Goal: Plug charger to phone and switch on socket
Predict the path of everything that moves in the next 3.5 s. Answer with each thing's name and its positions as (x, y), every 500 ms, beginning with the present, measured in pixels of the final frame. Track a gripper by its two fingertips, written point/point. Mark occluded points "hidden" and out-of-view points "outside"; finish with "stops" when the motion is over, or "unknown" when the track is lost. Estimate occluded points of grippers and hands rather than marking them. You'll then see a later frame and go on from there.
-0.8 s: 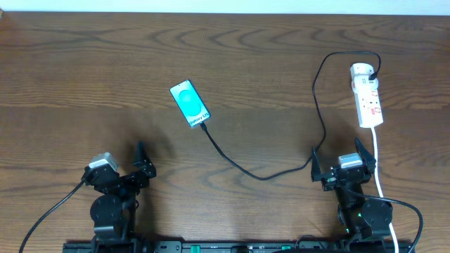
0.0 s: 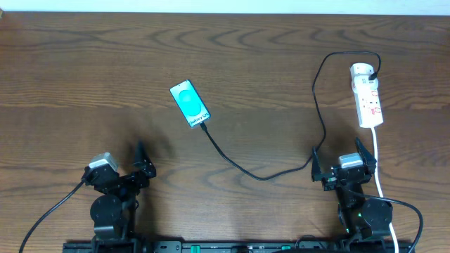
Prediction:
robot's left gripper: (109, 154)/(141, 144) (109, 154)/(141, 144) (109, 154)/(141, 144) (109, 154)/(141, 144) (114, 150)/(149, 147) stops
robot's right gripper: (314, 148)/(353, 139) (324, 143)/(364, 142) stops

